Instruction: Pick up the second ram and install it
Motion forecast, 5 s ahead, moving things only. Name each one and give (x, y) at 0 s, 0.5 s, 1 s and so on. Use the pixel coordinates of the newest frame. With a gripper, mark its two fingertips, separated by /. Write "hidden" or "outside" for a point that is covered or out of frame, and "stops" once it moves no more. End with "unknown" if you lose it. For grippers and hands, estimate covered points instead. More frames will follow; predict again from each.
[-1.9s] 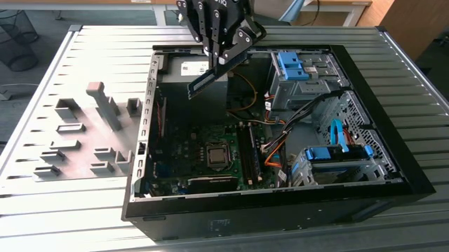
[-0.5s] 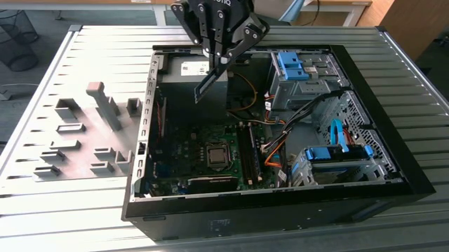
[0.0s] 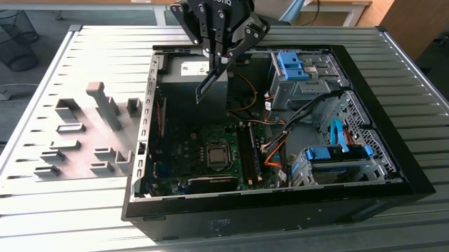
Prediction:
RAM stick: (216, 75) (216, 75) (216, 75) (215, 76) (216, 76) (217, 77) (217, 78) (218, 78) (220, 80) (222, 82) (225, 84)

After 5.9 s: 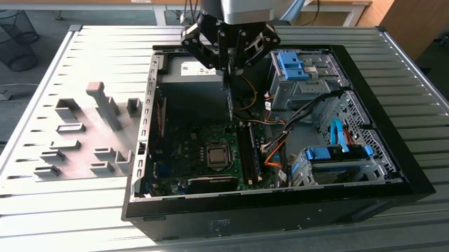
RAM stick: (229, 87) (230, 88) (231, 89) (232, 91) (233, 92) (235, 94) (238, 97) (240, 101) (242, 104) stops
gripper: (226, 89)/(229, 89) (230, 90)/(232, 90) (230, 90)/(232, 90) (230, 90)/(232, 90) (230, 91)/(232, 91) (232, 94)/(234, 94) (235, 97)/(237, 97) (239, 101)/(242, 101) (240, 105)/(242, 104) stops

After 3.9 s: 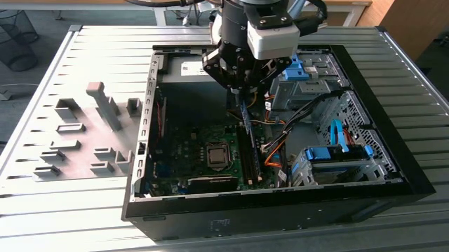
RAM stick: (242, 104) (242, 105) (242, 106) (242, 106) (243, 108) (244, 111) (245, 113) (246, 116) stops
gripper: (240, 104)/(242, 104) (239, 106)/(241, 106) (239, 106)/(241, 106) (239, 106)/(241, 106) (241, 108)/(243, 108) (242, 111)/(244, 111) (242, 114)/(244, 113) (242, 114)/(244, 114) (242, 114)/(244, 114) (242, 114)/(244, 114) (241, 117)/(243, 117)

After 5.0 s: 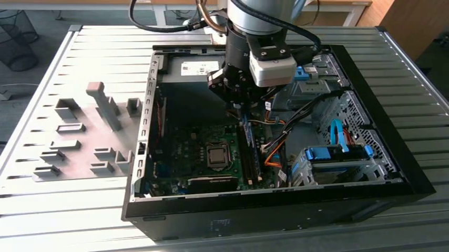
RAM stick: (245, 119) (245, 121) (245, 123) (246, 126) (246, 126) (247, 126) (248, 127) (247, 129) (247, 131) (246, 133) (246, 135)
gripper: (241, 117)/(243, 117) (241, 120)/(243, 120) (242, 123)/(244, 122) (242, 124)/(244, 124) (242, 124)/(244, 124) (242, 125)/(244, 124) (243, 125)/(245, 125) (243, 127)/(245, 127) (242, 129)/(244, 129) (242, 132)/(244, 132) (241, 134)/(243, 134)

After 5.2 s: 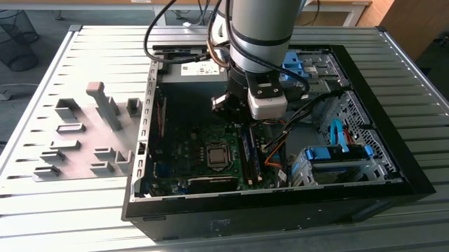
RAM stick: (246, 135) (246, 136) (245, 136) (245, 136) (245, 136) (245, 139) (245, 141) stops
gripper: (241, 134)/(243, 134) (241, 134)/(243, 134) (241, 135)/(243, 135) (241, 135)/(243, 135) (241, 136)/(243, 135) (241, 139)/(243, 139) (241, 141)/(243, 141) stops

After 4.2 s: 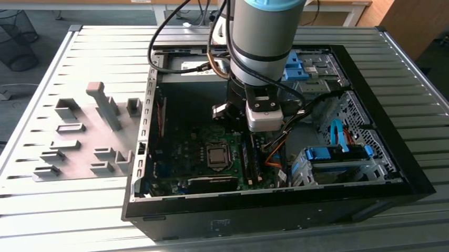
RAM stick: (245, 141) (245, 143) (246, 145) (246, 146) (247, 148) stops
gripper: (241, 142)/(243, 142) (241, 142)/(243, 142) (242, 146)/(244, 146) (244, 147)/(246, 147) (244, 148)/(246, 148) stops

